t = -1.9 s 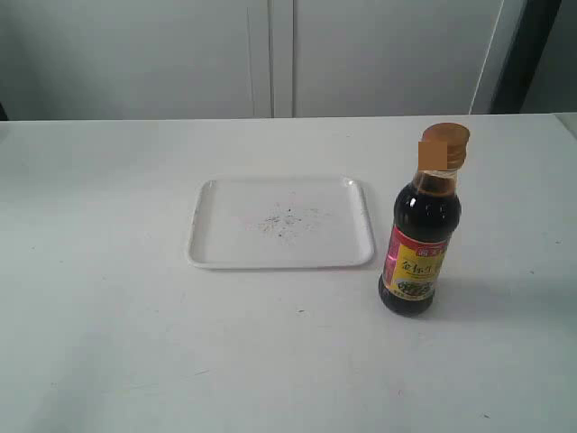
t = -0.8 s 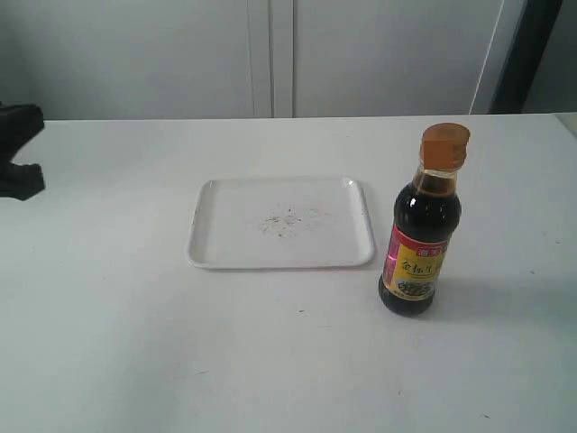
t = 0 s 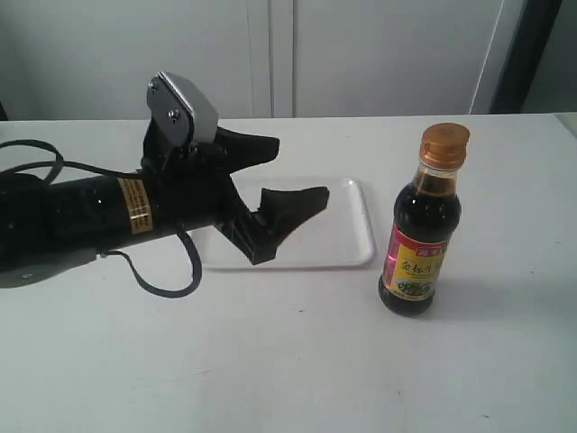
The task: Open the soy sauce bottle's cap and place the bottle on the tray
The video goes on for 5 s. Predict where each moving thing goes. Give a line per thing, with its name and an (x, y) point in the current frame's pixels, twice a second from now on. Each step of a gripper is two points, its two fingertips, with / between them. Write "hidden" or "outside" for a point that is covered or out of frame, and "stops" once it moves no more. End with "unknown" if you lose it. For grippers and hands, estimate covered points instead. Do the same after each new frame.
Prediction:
left gripper: (278, 147)/(327, 196) (329, 155)/(378, 212) (376, 164)/(423, 219) (423, 173)/(467, 226) (431, 184)/(472, 235) (432, 193)/(475, 244) (438, 200)/(481, 248) (441, 202)/(480, 243) stops

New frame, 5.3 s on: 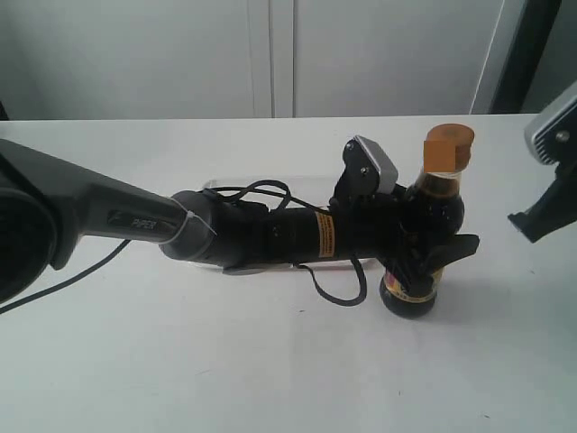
soy sauce bottle with orange flip cap: (426, 224) (426, 223) (426, 223) (426, 222) (425, 222) (425, 222) (425, 222) (425, 222) (401, 193) (362, 145) (324, 109)
left gripper: (440, 200)/(478, 242) (440, 200)/(478, 242) (440, 200)/(478, 242) (440, 200)/(478, 242) (440, 200)/(478, 242) (440, 200)/(478, 241) (440, 199)/(477, 241) (440, 199)/(477, 240) (416, 171)/(452, 209) (376, 126)/(411, 158) (338, 92)/(371, 119)
right gripper: (510, 217)/(528, 238) (488, 225)/(505, 244) (465, 233)/(482, 249) (453, 229)/(470, 246) (442, 209)/(457, 226) (456, 188)/(466, 204) (488, 169)/(494, 185) (520, 150)/(522, 166) (533, 141)/(533, 157) (533, 138)/(532, 155) (530, 137)/(530, 154)

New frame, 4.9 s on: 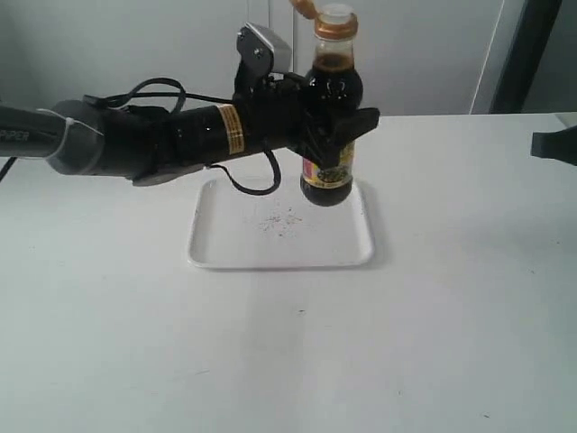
soy sauce bottle with orange flip cap: (331, 106) (299, 122) (267, 137) (259, 144) stops
left gripper: (344, 89)/(378, 116) (312, 104)/(343, 127) (279, 119)/(308, 139) (268, 125)/(300, 146) (261, 121)/(303, 147) (254, 90)/(298, 118) (247, 52)/(291, 82) (246, 32)/(272, 52) (246, 16)/(250, 23) outside outside
right gripper: (533, 136)/(532, 153) (521, 140)/(520, 157) (509, 144)/(509, 161) (507, 144)/(507, 161) (507, 142)/(507, 160) (507, 141)/(507, 159) (507, 141)/(507, 158) (507, 140)/(507, 158) (507, 140)/(507, 158) (498, 148)/(500, 167) (489, 157)/(493, 175)

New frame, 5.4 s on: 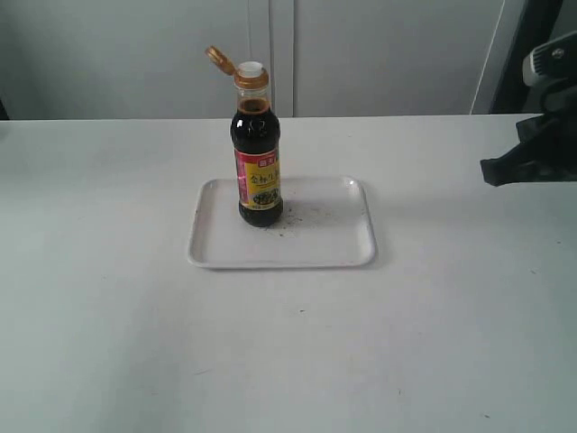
right gripper: (481, 163)/(488, 182) (504, 168)/(512, 187) (527, 179)/(537, 199) (549, 168)/(555, 191) outside outside outside outside outside outside outside

